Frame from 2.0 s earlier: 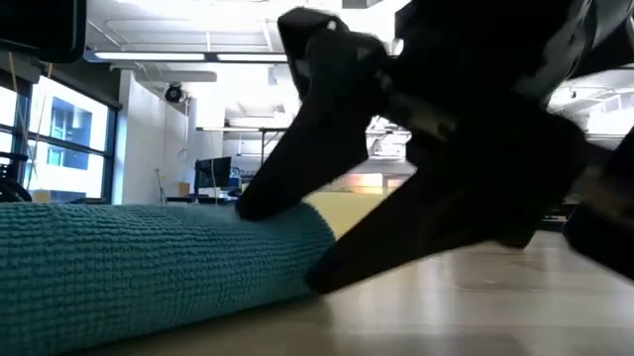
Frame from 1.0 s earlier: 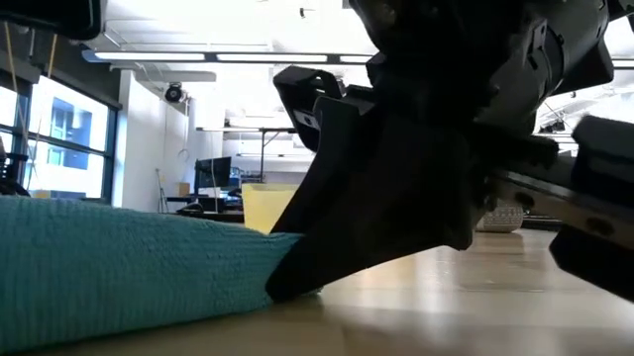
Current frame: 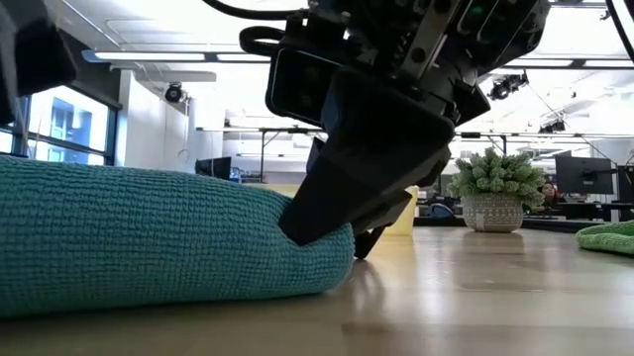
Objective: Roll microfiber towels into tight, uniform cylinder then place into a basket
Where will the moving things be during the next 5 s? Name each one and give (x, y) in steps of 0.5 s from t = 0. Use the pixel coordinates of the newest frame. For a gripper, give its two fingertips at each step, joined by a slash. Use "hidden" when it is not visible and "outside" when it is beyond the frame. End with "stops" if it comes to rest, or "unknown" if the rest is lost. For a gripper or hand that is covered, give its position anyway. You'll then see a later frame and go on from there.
teal microfiber towel: (163, 237) (163, 244) (161, 250) (157, 253) (153, 253) (152, 253) (144, 263) (138, 266) (158, 237) (154, 249) (156, 259)
robot's left gripper: outside (7, 193)/outside outside outside outside outside outside outside outside outside outside
robot's right gripper: (319, 292)/(319, 292) (318, 291)/(317, 293) (317, 287)/(313, 294) (331, 118)/(296, 133) (315, 241)/(248, 180) (263, 272)/(213, 196) (254, 277)/(230, 238) (278, 314)/(277, 313) (299, 273)/(299, 274) (286, 282)/(286, 282) (277, 283)/(277, 284)

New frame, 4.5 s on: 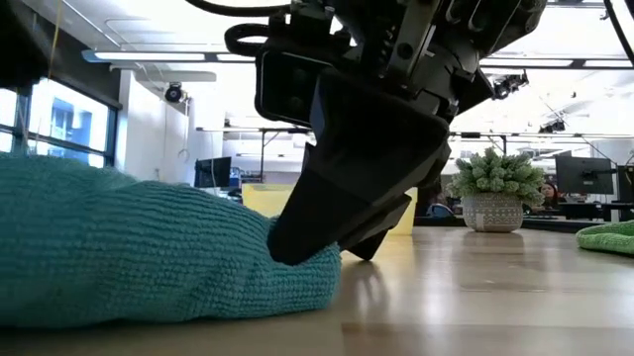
teal microfiber towel: (154, 249) (156, 259) (158, 270) (163, 267) (168, 257) (166, 257) (166, 257) (161, 257) (151, 261) (139, 268) (128, 260)
robot's right gripper: (286, 282)/(286, 282) (277, 283)/(277, 284) (276, 283)/(276, 283) (274, 234)/(261, 246) (337, 198)/(295, 184) (398, 167)/(347, 142) (368, 172)/(297, 145) (315, 254)/(257, 199) (276, 225)/(231, 172) (240, 299)/(210, 240) (239, 332)/(220, 294)

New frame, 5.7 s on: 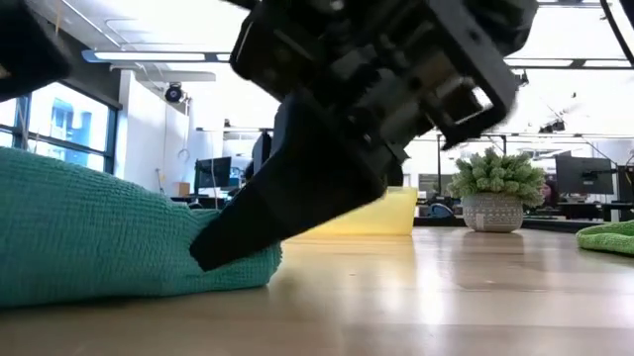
teal microfiber towel: (124, 240) (131, 240) (139, 240) (142, 239) (140, 242) (135, 249) (136, 245) (137, 244) (128, 255) (124, 247) (138, 232)
robot's left gripper: outside (19, 207)/outside outside outside outside outside outside outside outside outside (76, 104)/(6, 64)
robot's right gripper: (227, 304)/(226, 304) (234, 297)/(234, 297) (228, 273)/(222, 280) (307, 170)/(276, 168) (249, 190)/(209, 147) (240, 268)/(211, 225) (294, 219)/(270, 181) (229, 193)/(214, 167) (229, 283)/(213, 248) (236, 287)/(234, 284) (261, 260)/(261, 263)

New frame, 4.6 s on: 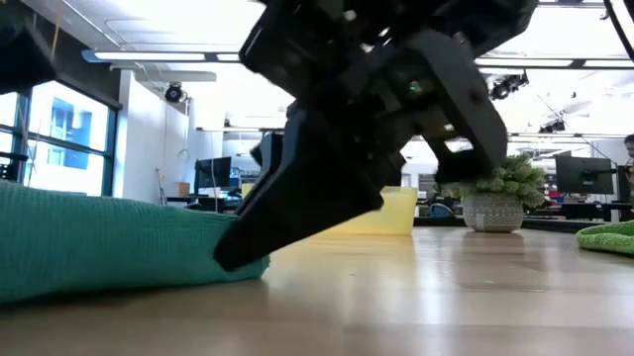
teal microfiber towel: (124, 244) (142, 228) (151, 249) (148, 240) (146, 242) (143, 244) stops
robot's left gripper: outside (80, 139)/(16, 120) (42, 248)/outside (14, 271)/outside (13, 274)/outside (25, 263)/outside (79, 182)/(38, 175) (102, 247)/(76, 264) (94, 258)/(68, 279) stops
robot's right gripper: (238, 287)/(237, 286) (261, 255)/(261, 259) (264, 251)/(261, 261) (303, 143)/(274, 165) (226, 214)/(203, 184) (242, 235)/(224, 217) (266, 256)/(254, 246) (272, 256)/(260, 249) (199, 162)/(189, 152) (169, 187)/(159, 165) (173, 264)/(169, 238)

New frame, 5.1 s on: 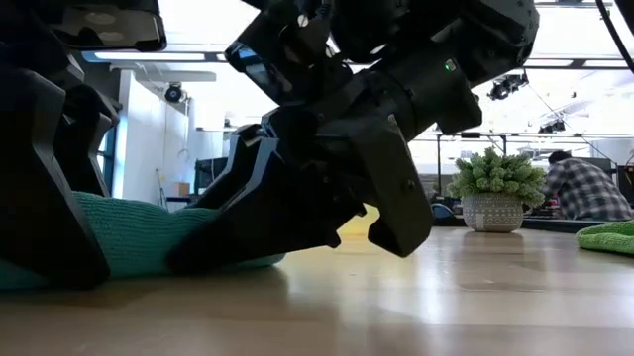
teal microfiber towel: (141, 240) (139, 227) (218, 188) (298, 148) (315, 193) (322, 208) (326, 210) (331, 211) stops
robot's left gripper: (97, 256)/(71, 277) (80, 196)/(39, 212) (93, 113)/(54, 115) (76, 91)/(52, 98) (93, 75)/(81, 82) (96, 77)/(85, 84) (100, 76)/(90, 83) (115, 74)/(107, 82) (127, 72)/(122, 80) (173, 67)/(162, 72) (256, 50)/(247, 49)
robot's right gripper: (177, 267)/(174, 245) (204, 268)/(203, 267) (288, 177)/(288, 177) (312, 147)/(312, 147) (322, 194)/(322, 194) (327, 206)/(327, 205) (330, 220)/(329, 218) (342, 205)/(344, 197) (380, 144)/(379, 150) (548, 96)/(531, 119) outside

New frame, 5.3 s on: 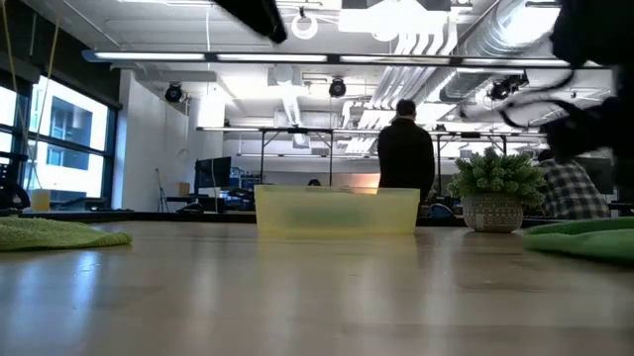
green microfiber towel: (589, 240) (540, 234) (540, 234) (520, 238) (436, 237) (436, 238) (436, 238) (443, 238) stops
robot's left gripper: (284, 21)/(273, 12) outside outside outside outside outside outside outside outside outside outside
robot's right gripper: outside (404, 157)/(407, 167) outside/(568, 232) (572, 276)/(505, 259) (398, 233)/(409, 239) (493, 198)/(459, 202) (532, 248)/(500, 242) (544, 239)/(513, 238) (550, 231)/(521, 232) (563, 245)/(535, 248) (547, 234)/(532, 238)

